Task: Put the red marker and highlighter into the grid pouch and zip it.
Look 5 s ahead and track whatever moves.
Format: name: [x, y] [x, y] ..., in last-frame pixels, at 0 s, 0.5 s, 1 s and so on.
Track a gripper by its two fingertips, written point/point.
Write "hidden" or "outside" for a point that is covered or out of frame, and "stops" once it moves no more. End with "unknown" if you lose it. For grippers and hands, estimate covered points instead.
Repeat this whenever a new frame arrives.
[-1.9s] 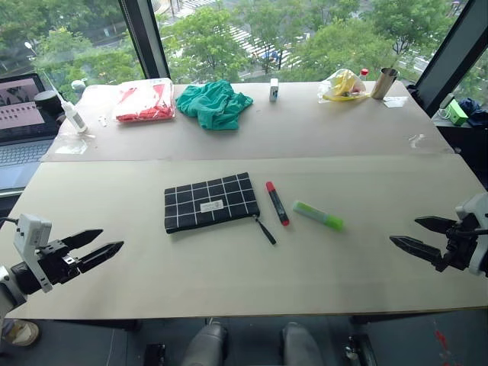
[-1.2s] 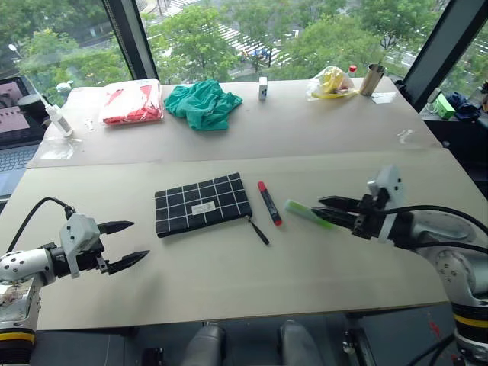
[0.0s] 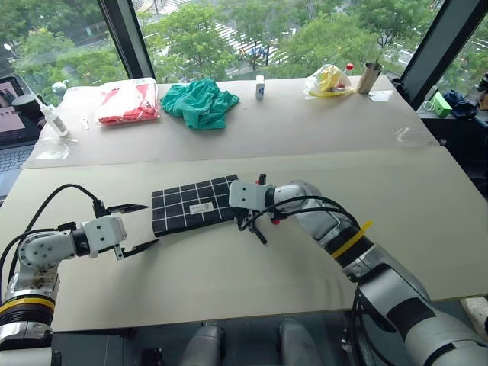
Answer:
black grid pouch: [199, 205] [204, 201] [209, 204] [207, 222] [201, 194] [201, 200] [203, 194] [203, 194] [202, 195] [199, 191] [196, 189]
red marker: [267, 203] [267, 203] [266, 201] [268, 201] [254, 204] [256, 204] [256, 204] [256, 204] hidden hidden [253, 204]
left gripper: [149, 207]/[159, 239] [163, 208]/[166, 220] [170, 217]/[170, 221] [164, 240]/[165, 244] [165, 220]/[167, 224] [169, 226]/[169, 230] [172, 221]/[173, 225] [173, 221]/[175, 225] [174, 220]/[175, 224] stops
right gripper: [233, 200]/[236, 213] [238, 201]/[240, 215] [228, 194]/[233, 203] [271, 144]/[255, 161] [290, 177]/[272, 201] [259, 188]/[241, 210] [247, 192]/[235, 206] [238, 198]/[234, 202] [226, 204]/[224, 209] [230, 187]/[229, 191] [224, 184]/[223, 188]

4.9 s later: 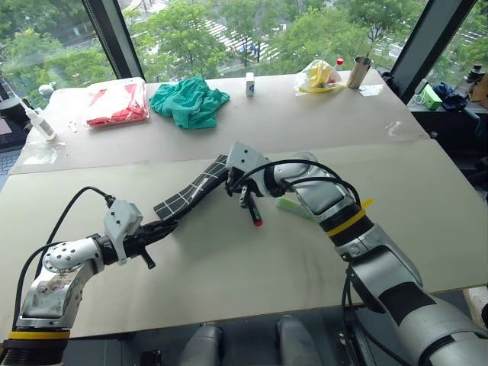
black grid pouch: [195, 188] [199, 190] [203, 192] [197, 192] [188, 201] [188, 211] [197, 219] [201, 222] [205, 224] [211, 225] [212, 222]
green highlighter: [303, 211] [303, 211] [303, 211] [303, 211] [305, 211] [307, 211] [307, 211] [307, 211] [304, 203] [280, 214] [264, 232]
left gripper: [177, 220]/[178, 223] [177, 220]/[178, 223] [176, 220]/[178, 223] [166, 219]/[168, 223] [149, 229]/[151, 233] [147, 237]/[149, 242] [154, 242]/[155, 246] [158, 245]/[159, 249] [162, 249]/[163, 253] [168, 251]/[169, 255] [171, 250]/[172, 255]
right gripper: [228, 181]/[227, 185] [207, 197]/[206, 201] [185, 212]/[184, 217] [213, 204]/[210, 217] [276, 187]/[269, 206] [305, 195]/[297, 213] [307, 203]/[300, 219] [306, 203]/[300, 217] [301, 195]/[299, 210] [278, 206]/[278, 222] [263, 222]/[263, 240]

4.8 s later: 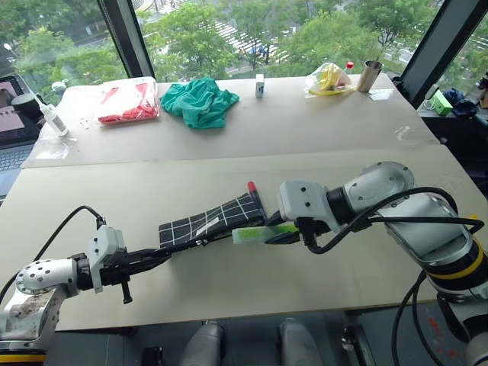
black grid pouch: [213, 223] [212, 220] [212, 218] [210, 213] [208, 209] [208, 209] [208, 202] [204, 195] [205, 198] [205, 201] [216, 201]
green highlighter: [265, 233] [262, 229] [260, 226] [260, 221] [261, 216] [248, 207] [240, 207] hidden hidden hidden [237, 200]
left gripper: [171, 251]/[172, 255] [172, 249]/[173, 254] [173, 248]/[175, 252] [175, 244]/[177, 249] [177, 240]/[178, 245] [186, 242]/[188, 247] [192, 237]/[194, 241] [195, 236]/[197, 241] [198, 239]/[200, 244] [201, 242]/[202, 247] [204, 238]/[206, 242]
right gripper: [265, 223]/[265, 242] [261, 220]/[261, 237] [259, 217]/[260, 234] [257, 212]/[259, 227] [255, 206]/[258, 220] [239, 200]/[240, 214] [223, 200]/[224, 213] [215, 197]/[217, 210] [216, 198]/[219, 211] [217, 200]/[222, 212] [227, 185]/[234, 211]

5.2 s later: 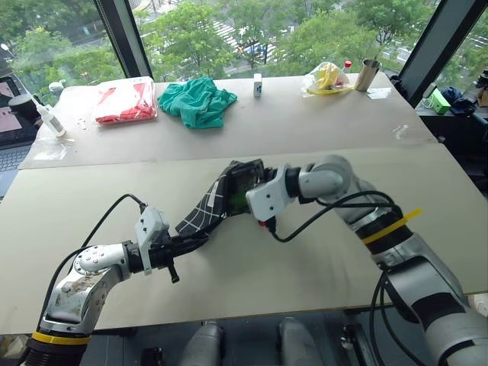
black grid pouch: [221, 198] [225, 185] [227, 190] [226, 191] [227, 191] [234, 198] [239, 202] [239, 203] [237, 201] [234, 201] [232, 201]
red marker: [256, 204] [255, 204] [257, 204] [256, 204] [263, 201] [266, 177] [273, 164] [279, 181] [270, 205] [256, 206] [242, 207]
green highlighter: [237, 200] [236, 172] [239, 179] [239, 181] [240, 181] hidden hidden hidden hidden hidden hidden
left gripper: [207, 234]/[208, 239] [197, 219]/[198, 223] [196, 219]/[198, 224] [197, 220]/[199, 224] [197, 220]/[199, 224] [201, 222]/[202, 227] [203, 226]/[205, 230] [203, 227]/[205, 231] [204, 225]/[205, 229] [205, 227]/[207, 231] [207, 229]/[209, 234]
right gripper: [233, 175]/[240, 209] [293, 177]/[289, 210] [268, 185]/[262, 213] [246, 191]/[241, 217] [262, 197]/[265, 207] [274, 172]/[276, 182] [288, 157]/[289, 166] [292, 172]/[294, 182] [282, 196]/[284, 205] [263, 197]/[266, 207] [245, 199]/[248, 209]

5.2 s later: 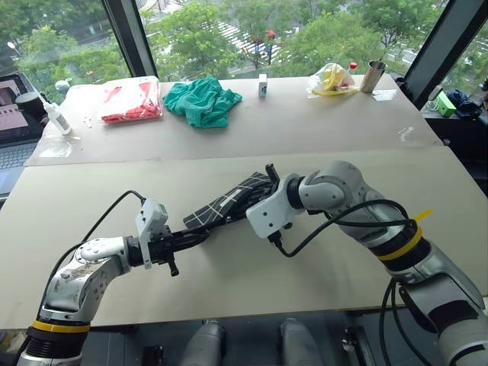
black grid pouch: [233, 203] [229, 203] [233, 197] [231, 202] [230, 203] [232, 199] [245, 198] [255, 211] [248, 205] [249, 206] [255, 211]
left gripper: [208, 230]/[210, 235] [209, 229]/[210, 234] [215, 223]/[217, 227] [211, 221]/[213, 225] [208, 219]/[210, 224] [209, 218]/[210, 223] [209, 219]/[210, 224] [211, 219]/[212, 223] [208, 221]/[210, 225] [210, 220]/[211, 227] [216, 218]/[217, 229]
right gripper: [239, 203]/[242, 212] [222, 204]/[226, 214] [228, 195]/[231, 212] [226, 205]/[227, 214] [224, 208]/[225, 212] [228, 200]/[229, 204] [276, 195]/[277, 199] [296, 212]/[295, 220] [321, 199]/[316, 215] [341, 204]/[334, 220] [356, 207]/[350, 223]

